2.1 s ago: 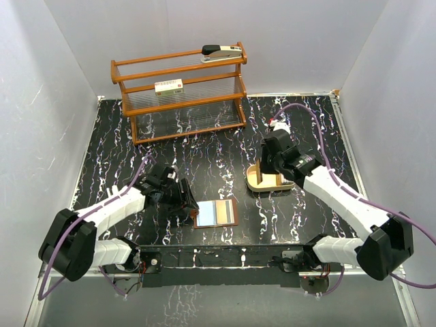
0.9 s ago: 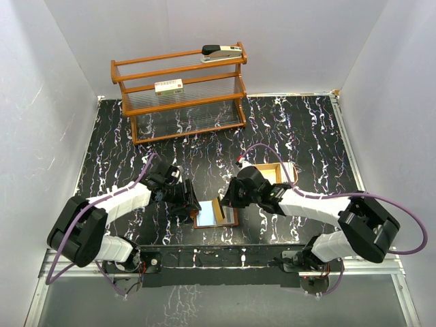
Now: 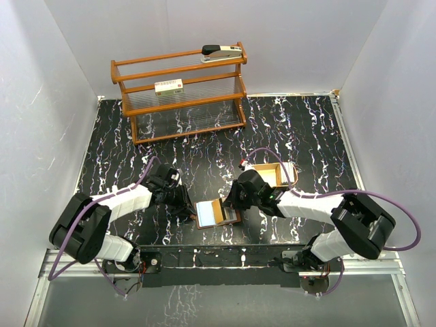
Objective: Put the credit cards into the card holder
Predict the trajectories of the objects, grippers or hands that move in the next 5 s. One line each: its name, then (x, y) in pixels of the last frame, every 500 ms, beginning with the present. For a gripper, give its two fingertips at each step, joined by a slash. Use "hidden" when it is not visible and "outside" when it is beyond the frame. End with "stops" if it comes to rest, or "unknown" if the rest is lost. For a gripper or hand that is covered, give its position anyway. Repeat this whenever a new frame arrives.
gold card with black stripe: (219, 211) (219, 211) (219, 210) (221, 210) (220, 210) (219, 210) (219, 210) (216, 211) (212, 213) (212, 214) (210, 215)
robot's right gripper: (223, 204)/(224, 205) (224, 205)/(225, 205) (225, 204)/(226, 204) (226, 203)/(227, 203) (225, 203)/(226, 203) (224, 203)/(225, 203) (224, 204)/(225, 204) (223, 205)/(224, 206) (217, 207)/(219, 207) (216, 209)/(218, 209) (215, 211)/(219, 211)

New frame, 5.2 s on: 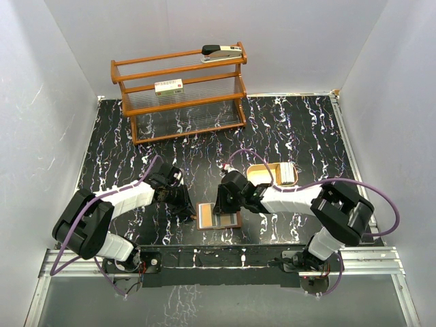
robot's left gripper: (193, 214)/(195, 213) (192, 213)/(193, 213) (188, 213)/(189, 212) (184, 207)/(193, 204) (186, 202)/(197, 200) stops
robot's right gripper: (213, 211)/(216, 211) (213, 207)/(220, 207) (236, 175)/(248, 174) (267, 166)/(285, 164) (275, 170)/(290, 168) (280, 173)/(292, 171) (282, 171)/(290, 170) (284, 170)/(288, 169) (282, 168)/(284, 168) stops

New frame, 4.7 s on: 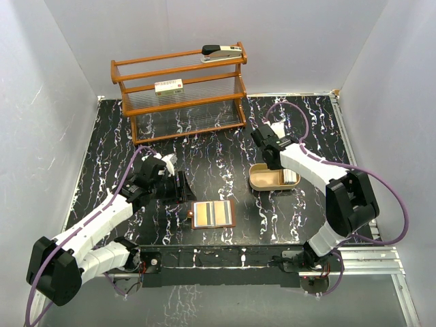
orange credit card: (281, 176) (281, 176) (281, 177) (282, 177) (284, 176) (283, 175) (276, 172) (246, 173) (226, 181) (220, 183) (217, 190)
robot's left gripper: (184, 200)/(195, 198) (185, 200)/(196, 198) (185, 200)/(197, 198) (186, 200)/(197, 198) (186, 200)/(197, 198) (186, 200)/(197, 198) (189, 201)/(200, 198) (203, 192)/(211, 187) (211, 187)/(215, 180) (214, 181)/(215, 180) (214, 185)/(214, 184)
robot's right gripper: (281, 166)/(284, 166) (281, 167)/(284, 167) (280, 169)/(290, 167) (285, 168)/(290, 167) (287, 167)/(289, 167) (285, 164)/(287, 164) (277, 161)/(279, 161) (250, 165)/(251, 165) (231, 173)/(232, 174) (225, 175)/(226, 175) (228, 177)/(230, 178)

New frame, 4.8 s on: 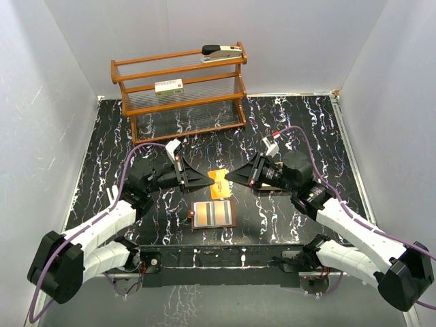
orange credit card: (219, 184) (214, 196) (209, 207) (206, 212) stops
robot's left gripper: (214, 181)/(215, 181) (211, 190)/(212, 190) (206, 203)/(206, 203) (203, 209)/(204, 209) stops
robot's right gripper: (225, 175)/(226, 176) (233, 180)/(238, 182) (234, 194)/(240, 196) (231, 207)/(238, 207) (228, 209)/(234, 209) (229, 209)/(233, 209) (228, 209)/(232, 209) stops

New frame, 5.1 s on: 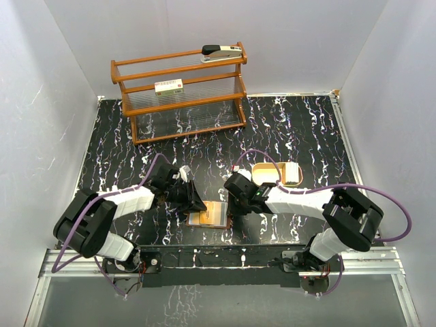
orange credit card: (207, 213) (207, 213) (207, 213) (209, 213) (212, 214) (214, 215) stops
robot's left gripper: (201, 210)/(205, 208) (195, 208)/(205, 204) (197, 209)/(207, 204) (201, 210)/(210, 204) (205, 210)/(214, 204) (207, 211)/(215, 204) (202, 207)/(212, 200) (187, 207)/(199, 199) (186, 210)/(197, 201) (189, 209)/(200, 200) (191, 207)/(200, 198)
robot's right gripper: (228, 212)/(231, 212) (228, 212)/(231, 212) (227, 212)/(230, 212) (227, 213)/(230, 213) (224, 212)/(228, 212) (223, 212)/(227, 212) (223, 207)/(229, 207) (212, 207)/(216, 207) (202, 210)/(206, 210) stops

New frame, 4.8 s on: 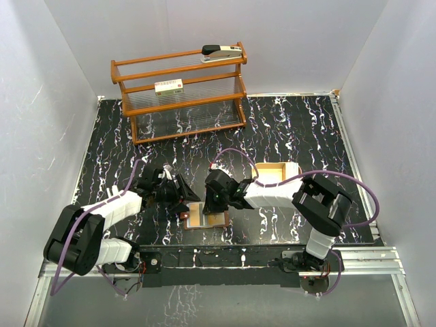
gold card with black stripe: (196, 215) (199, 212) (202, 212) stops
robot's left gripper: (190, 209)/(200, 200) (195, 203)/(203, 194) (198, 204)/(206, 194) (205, 206)/(214, 196) (196, 201)/(206, 192) (196, 204)/(206, 195) (194, 202)/(207, 195) (198, 203)/(210, 196) (201, 203)/(207, 198) stops
robot's right gripper: (204, 212)/(205, 212) (205, 212)/(207, 212) (207, 210)/(211, 210) (214, 205)/(218, 205) (211, 208)/(214, 208) (211, 209)/(213, 209) (211, 208)/(212, 208) (211, 208)/(212, 208) (209, 205)/(210, 204) stops

